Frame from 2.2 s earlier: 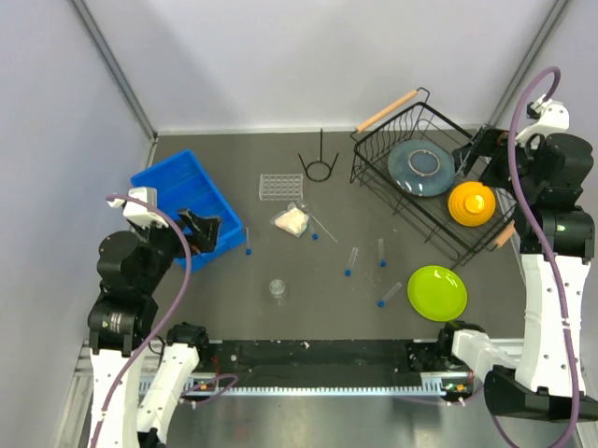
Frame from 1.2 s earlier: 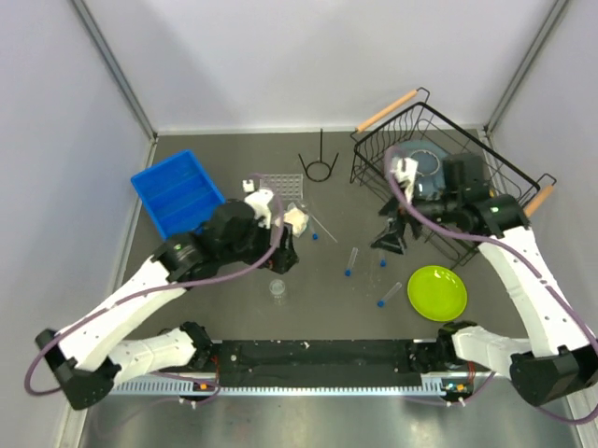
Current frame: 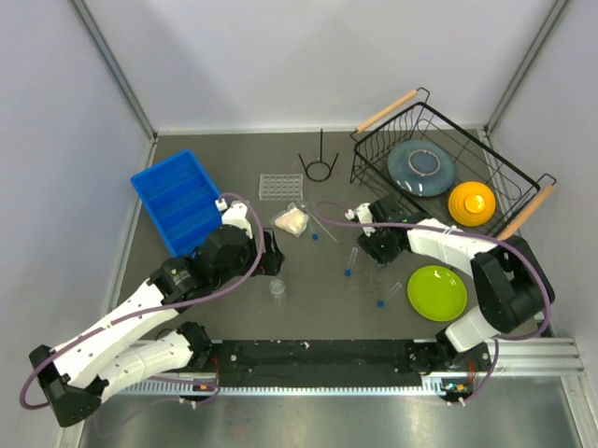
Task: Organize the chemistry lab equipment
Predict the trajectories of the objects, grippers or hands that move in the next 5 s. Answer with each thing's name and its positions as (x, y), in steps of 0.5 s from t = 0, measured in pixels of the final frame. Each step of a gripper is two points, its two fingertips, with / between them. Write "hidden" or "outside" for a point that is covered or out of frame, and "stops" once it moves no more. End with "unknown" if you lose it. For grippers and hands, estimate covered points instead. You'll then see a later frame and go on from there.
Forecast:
blue-capped test tube: (382, 253) (372, 249) (360, 244) (348, 239) (361, 245) (372, 255) (369, 256) (361, 256) (352, 257) (350, 263) (345, 267)
robot's left gripper: (250, 255)/(281, 256) (251, 256)/(282, 257) (282, 253)/(307, 252) (314, 247)/(331, 238) (285, 246)/(309, 241) (256, 257)/(285, 257) (250, 256)/(281, 258) (276, 246)/(302, 251) (326, 248)/(342, 245) (339, 257)/(346, 256) (334, 264)/(340, 264)
robot's right gripper: (378, 262)/(388, 252) (382, 258)/(384, 256) (378, 253)/(379, 252) (355, 249)/(356, 248) (372, 246)/(373, 245) (381, 264)/(383, 262) (381, 264)/(382, 263) (378, 255)/(379, 254) (362, 262)/(362, 261) (360, 266)/(360, 264) (358, 269)/(358, 268)

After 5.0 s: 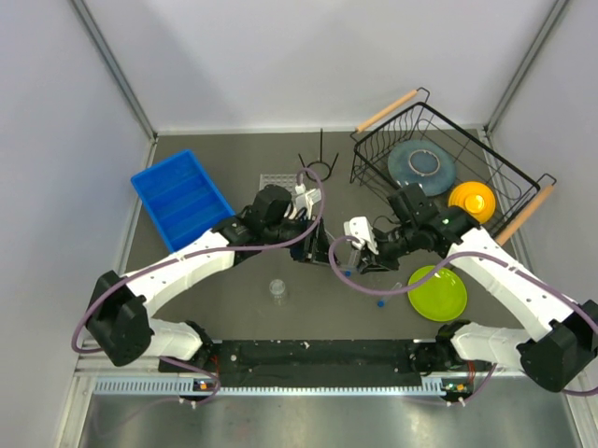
blue-capped test tube: (345, 267) (342, 269) (339, 268) (332, 246) (325, 218) (317, 190) (315, 182) (316, 183) (317, 184) (323, 200) (330, 221)
robot's left gripper: (334, 264)/(340, 263) (334, 268)/(340, 268) (337, 269)/(339, 269) (321, 244)/(323, 244) (306, 195)/(307, 195) (306, 189)/(308, 188) (310, 190)/(312, 189) (311, 190)/(312, 190) (306, 194)/(317, 191) (284, 197)/(301, 198) (325, 215)/(335, 221)
robot's right gripper: (358, 269)/(358, 268) (356, 271)/(356, 269) (356, 272)/(355, 268) (353, 238)/(355, 220) (334, 208)/(337, 208) (318, 180)/(320, 185) (313, 179)/(315, 182) (311, 180)/(312, 183) (311, 182)/(312, 183) (325, 212)/(326, 211) (329, 234)/(329, 232)

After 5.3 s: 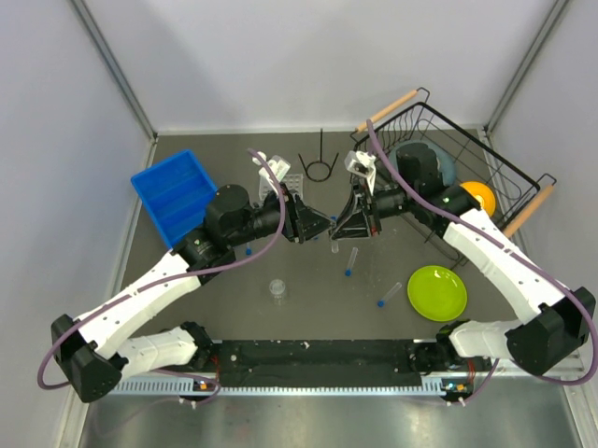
blue-capped test tube: (335, 235) (335, 235) (334, 236) (332, 232) (329, 228) (327, 228) (325, 227) (322, 225) hidden hidden hidden
robot's left gripper: (326, 216)/(335, 221) (332, 217)/(336, 220) (335, 219)/(336, 220) (330, 214)/(331, 215) (325, 208)/(329, 211) (320, 209)/(329, 215) (329, 219)/(330, 220) (299, 194)/(300, 195) (263, 168)/(264, 168) (262, 150)/(263, 150) (264, 157)/(265, 157)
robot's right gripper: (329, 235)/(329, 233) (329, 236)/(328, 234) (329, 237)/(328, 235) (328, 240)/(327, 233) (327, 237)/(327, 236) (325, 239)/(325, 238) (325, 240)/(325, 239) (336, 244)/(337, 220) (352, 259)/(359, 234) stops

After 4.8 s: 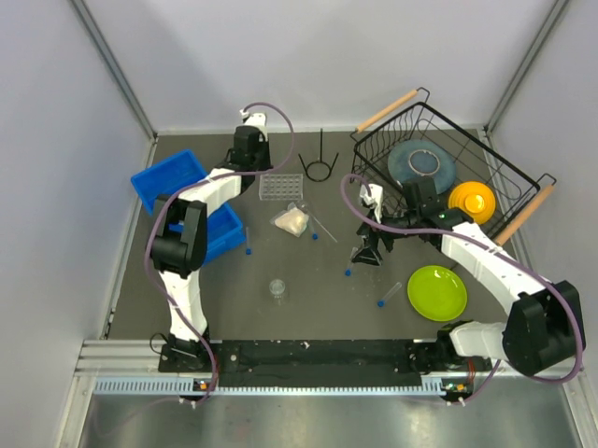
robot's left gripper: (264, 156)/(266, 156) (263, 157)/(264, 157) (262, 157)/(263, 157) (262, 161)/(263, 161) (262, 161)/(263, 160) (262, 167)/(263, 167) (259, 171)/(264, 171) (252, 166)/(266, 165) (219, 163)/(250, 160) (201, 215)/(231, 211) (210, 246)/(236, 241)
robot's right gripper: (351, 258)/(358, 233) (353, 256)/(359, 232) (354, 256)/(360, 231) (354, 255)/(361, 231) (354, 255)/(361, 230) (354, 255)/(361, 230) (354, 255)/(361, 230) (355, 255)/(361, 230) (358, 260)/(363, 234) (375, 281)/(366, 250) (399, 309)/(389, 284)

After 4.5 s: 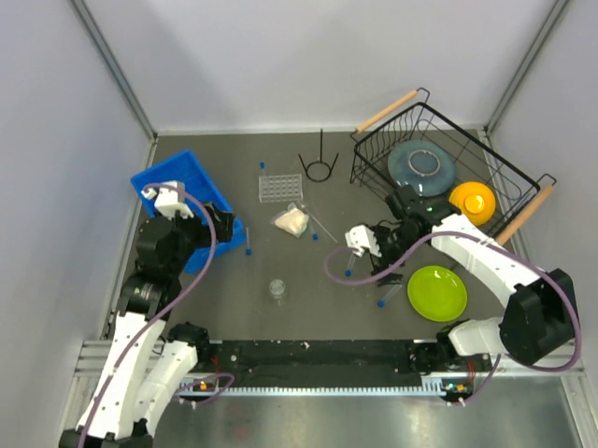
blue-capped test tube: (390, 295) (390, 295) (387, 292) (374, 279) (352, 263) (331, 253) (331, 253) (331, 253) (321, 244) (283, 206) hidden
robot's left gripper: (201, 217)/(231, 213) (211, 247)/(236, 242) (218, 252)/(241, 244) (228, 250)/(249, 244) (255, 246)/(267, 239) (291, 246)/(302, 242) (315, 242)/(325, 238) (324, 243)/(328, 242) (322, 242)/(324, 241) (270, 186)/(272, 185) (257, 167)/(259, 166)
robot's right gripper: (377, 283)/(367, 252) (399, 309)/(389, 284) (395, 301)/(390, 289) (389, 291)/(388, 290) (350, 263)/(351, 262) (332, 255)/(332, 254) (331, 255)/(331, 255) (331, 255)/(331, 254) (333, 257)/(332, 250) (354, 247)/(357, 228) (359, 260)/(361, 240)

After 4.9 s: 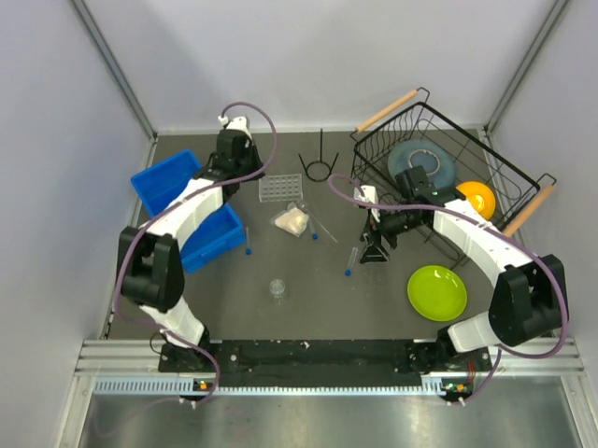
robot's left gripper: (258, 168)/(261, 167) (256, 162)/(258, 162) (257, 164)/(259, 164) (258, 168)/(261, 168) (255, 170)/(264, 170) (243, 172)/(263, 170) (200, 189)/(232, 184) (205, 239)/(234, 235) (208, 253)/(235, 247) (209, 253)/(236, 247) (217, 257)/(241, 252)
robot's right gripper: (359, 260)/(361, 240) (360, 260)/(361, 240) (360, 260)/(361, 240) (360, 260)/(361, 240) (361, 260)/(362, 239) (361, 261)/(362, 240) (360, 266)/(362, 242) (375, 277)/(357, 249) (365, 269)/(347, 251) (357, 260)/(351, 254) (355, 257)/(355, 256)

